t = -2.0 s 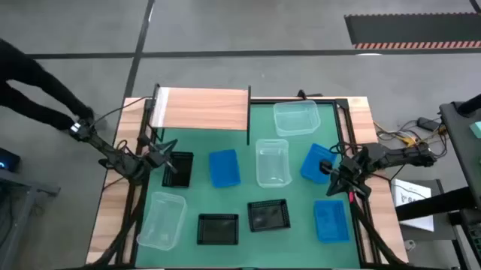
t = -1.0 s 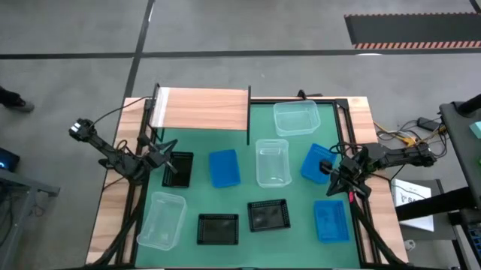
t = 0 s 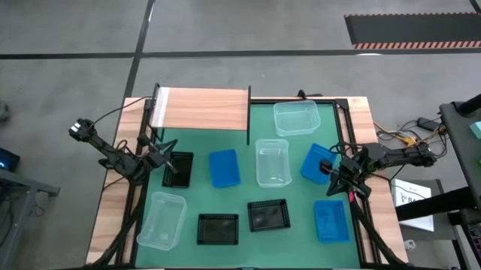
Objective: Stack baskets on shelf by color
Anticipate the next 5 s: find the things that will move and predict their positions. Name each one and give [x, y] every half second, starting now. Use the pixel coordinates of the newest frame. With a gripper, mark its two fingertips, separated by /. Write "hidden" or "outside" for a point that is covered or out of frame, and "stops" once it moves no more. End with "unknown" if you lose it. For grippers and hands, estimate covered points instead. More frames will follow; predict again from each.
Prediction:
robot's left gripper: [177, 141]/[177, 141] [177, 141]/[177, 141] [177, 141]/[177, 141] [177, 141]/[177, 141] [181, 157]/[181, 157] [147, 182]/[147, 182] [149, 187]/[149, 187] [149, 196]/[149, 196] stops
robot's right gripper: [321, 197]/[321, 197] [321, 197]/[321, 197] [321, 196]/[321, 196] [303, 147]/[303, 147] [294, 148]/[294, 148] [282, 150]/[282, 150] [270, 166]/[270, 166] [265, 171]/[265, 171] [258, 185]/[259, 182] [272, 192]/[272, 184] [272, 189]/[272, 185]

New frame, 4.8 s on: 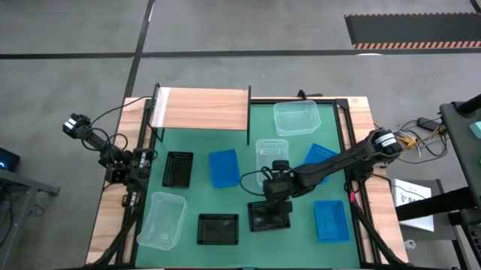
clear plastic container: [273, 163] [273, 165] [274, 163] [263, 180] [244, 153] [224, 125] [216, 107] [224, 103] stops
robot's left gripper: [148, 193]/[148, 193] [147, 192]/[147, 192] [147, 191]/[147, 191] [145, 177]/[145, 177] [133, 166]/[133, 166] [132, 165]/[132, 165] [131, 164]/[131, 165] [130, 164]/[130, 164] [130, 164]/[130, 164] [130, 164]/[130, 164] [133, 166]/[133, 166]
robot's right gripper: [273, 191]/[272, 184] [273, 187]/[273, 187] [277, 184]/[277, 184] [272, 199]/[272, 199] [243, 186]/[243, 186] [220, 143]/[220, 143] [220, 123]/[220, 123] [225, 124]/[225, 124] [225, 122]/[226, 121] [225, 119]/[226, 114] [224, 136]/[224, 132]

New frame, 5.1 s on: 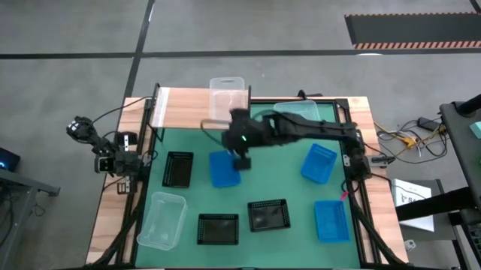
robot's left gripper: [134, 168]/[134, 168] [162, 169]/[162, 169] [205, 155]/[205, 155] [227, 158]/[227, 158] [226, 139]/[226, 139] [221, 124]/[221, 124] [217, 121]/[217, 121] [230, 143]/[230, 143] [228, 185]/[228, 185] [225, 202]/[225, 202] [223, 204]/[223, 204]
robot's right gripper: [226, 146]/[226, 142] [246, 191]/[246, 191] [266, 192]/[266, 192] [274, 190]/[274, 190] stops

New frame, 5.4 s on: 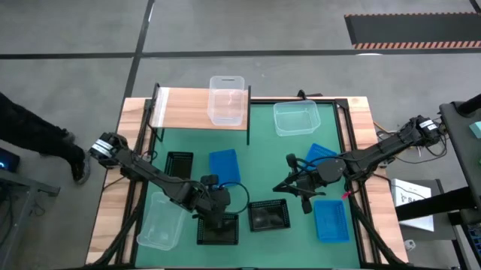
blue plastic basket: [224, 168] [224, 168] [224, 168] [224, 168] [224, 170] [230, 179] [209, 133] [191, 99] [187, 96] [190, 99] [193, 101]
robot's left gripper: [226, 200]/[226, 207] [228, 200]/[229, 210] [230, 191]/[231, 201] [228, 177]/[230, 186] [227, 187]/[227, 187] [227, 199]/[227, 199] [210, 159]/[210, 159] [190, 114]/[190, 114] [186, 111]/[186, 111] [191, 114]/[191, 114] [192, 115]/[192, 115]

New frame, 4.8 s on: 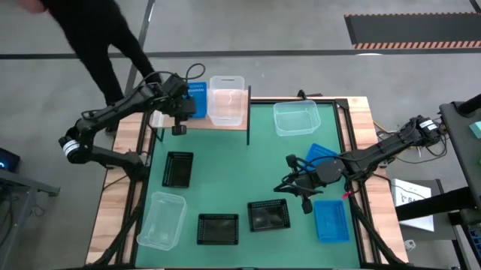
robot's left gripper: [192, 115]/[192, 115] [193, 116]/[193, 116] [193, 112]/[193, 119] [192, 111]/[193, 118] [193, 126]/[194, 132] [205, 173]/[204, 181] [193, 198]/[192, 205] [188, 189]/[187, 196] [191, 179]/[194, 185] [187, 179]/[190, 185] [185, 181]/[188, 186]

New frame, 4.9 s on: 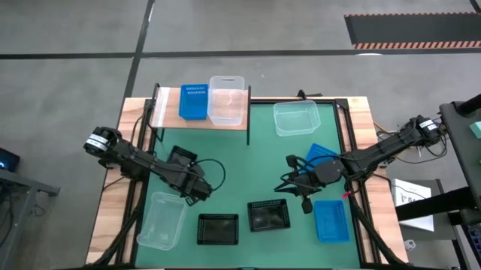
black plastic basket: [178, 166] [186, 166] [193, 167] [210, 173] [212, 173] [212, 174] [212, 174] [206, 174] [212, 177] [229, 172] [208, 125]
robot's left gripper: [185, 180]/[188, 186] [185, 181]/[188, 186] [192, 185]/[193, 186] [208, 190]/[209, 191] [206, 188]/[205, 195] [198, 180]/[194, 187] [199, 186]/[196, 193] [201, 188]/[199, 192] [207, 193]/[207, 193] [223, 191]/[223, 191] [211, 149]/[211, 149]

